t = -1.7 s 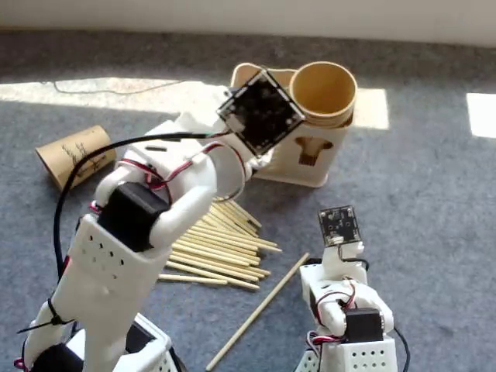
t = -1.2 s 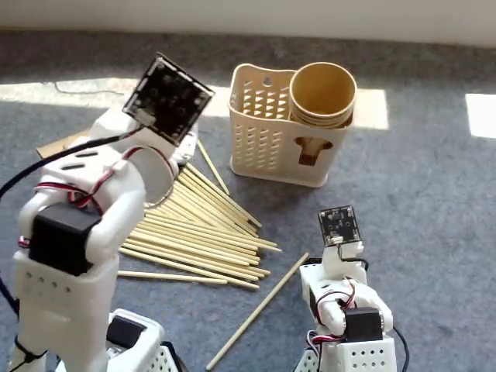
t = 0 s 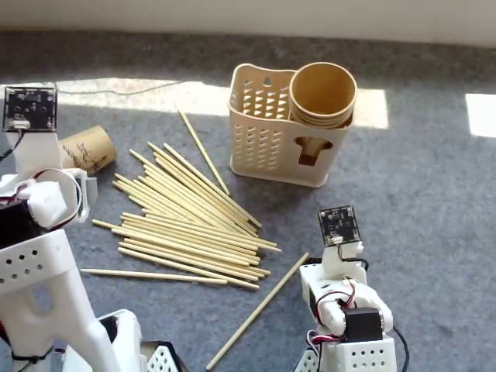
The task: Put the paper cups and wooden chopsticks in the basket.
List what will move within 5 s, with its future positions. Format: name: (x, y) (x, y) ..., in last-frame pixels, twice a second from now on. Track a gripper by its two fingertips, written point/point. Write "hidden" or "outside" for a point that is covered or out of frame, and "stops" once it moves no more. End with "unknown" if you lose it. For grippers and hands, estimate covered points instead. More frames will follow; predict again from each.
left gripper: (66, 174)/(95, 173) (65, 192)/(100, 195) (63, 206)/(104, 214) (59, 205)/(103, 217) (56, 199)/(101, 216) (58, 188)/(99, 209) (59, 173)/(96, 196) (59, 172)/(96, 199) (51, 170)/(85, 196) (50, 168)/(80, 193) (61, 167)/(91, 190)

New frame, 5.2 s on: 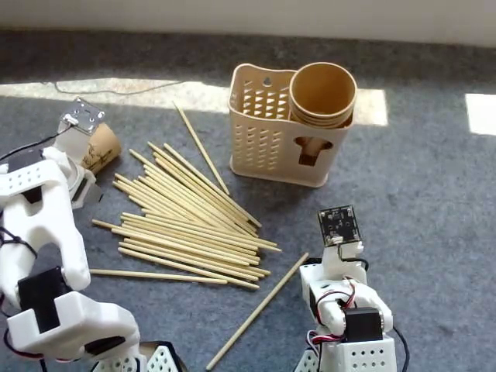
brown paper cup: (82, 154) (85, 154) (87, 157) (86, 158) (84, 159) (85, 159) (89, 155) (94, 155) (100, 160) (109, 169) (115, 199)
left gripper: (68, 166)/(98, 190) (77, 167)/(91, 180) (82, 172)/(91, 180) (76, 177)/(93, 189) (77, 186)/(101, 198) (89, 188)/(103, 194) (94, 181)/(103, 185) (93, 176)/(104, 183) (90, 173)/(104, 186) (90, 174)/(106, 193) (97, 186)/(115, 211)

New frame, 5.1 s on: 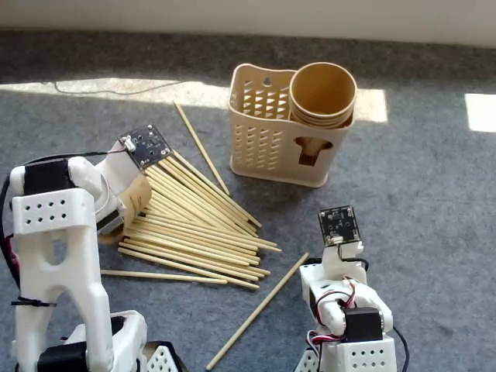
brown paper cup: (116, 205) (115, 208) (115, 206) (110, 211) (104, 218) (82, 217) (55, 201) (46, 196) (44, 195) (37, 192) (39, 193)
left gripper: (98, 188)/(117, 215) (100, 190)/(119, 219) (102, 192)/(118, 215) (101, 191)/(116, 210) (97, 187)/(115, 207) (69, 190)/(96, 202) (36, 210)/(75, 218) (31, 218)/(61, 222) (36, 212)/(56, 213) (41, 203)/(56, 205) (46, 200)/(60, 206)

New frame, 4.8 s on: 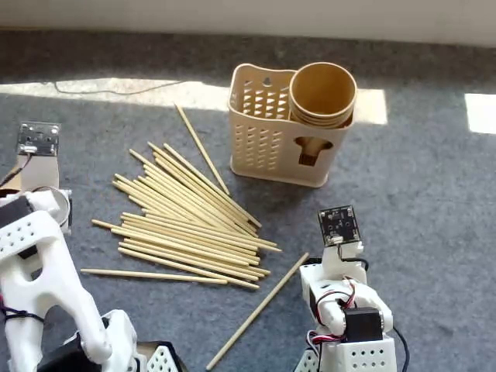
brown paper cup: (33, 190) (48, 197) (62, 204) (73, 205) (60, 194) (64, 175) (93, 145) (122, 114) (188, 84) (256, 70) (291, 80)
left gripper: (44, 198)/(57, 200) (48, 203)/(66, 216) (52, 209)/(76, 232) (58, 207)/(82, 232) (62, 199)/(76, 213) (74, 183)/(83, 190) (100, 156)/(108, 162) (126, 128)/(133, 134) (181, 102)/(189, 108) (242, 88)/(249, 95) (280, 92)/(287, 99)

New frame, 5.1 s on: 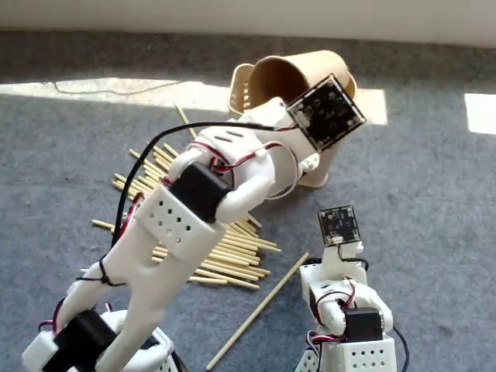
brown paper cup: (298, 82) (305, 80) (312, 75) (320, 88) (322, 95) (322, 100) stops
left gripper: (288, 92)/(295, 99) (301, 88)/(308, 96) (313, 81)/(320, 88) (314, 87)/(326, 101) (312, 91)/(329, 110) (317, 101)/(330, 116) (303, 103)/(315, 117) (239, 123)/(251, 136) (194, 148)/(206, 160) (178, 182)/(189, 191) (162, 216)/(172, 223)

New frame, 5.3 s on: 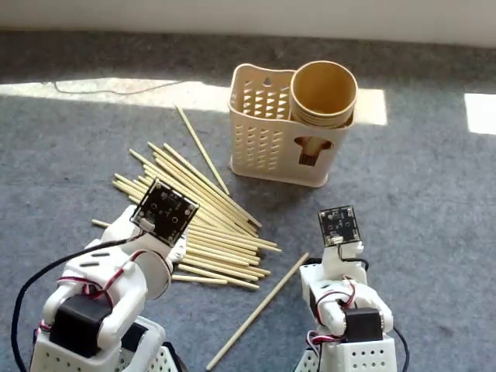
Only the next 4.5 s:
wooden chopstick: (258, 312) (258, 312) (258, 312) (258, 312) (258, 312) (258, 312) (258, 311) (264, 315) (272, 314) (272, 289)
left gripper: (152, 236)/(161, 242) (126, 243)/(134, 245) (113, 250)/(120, 251) (109, 252)/(116, 253) (108, 253)/(115, 253) stops
right gripper: (332, 261)/(325, 262) (332, 261)/(325, 262) (332, 261)/(325, 262) (340, 262)/(333, 263) (345, 264)/(336, 264) (332, 267)/(314, 264) (318, 269)/(296, 265) (302, 268)/(287, 265) (292, 256)/(286, 254) (293, 226)/(287, 224)

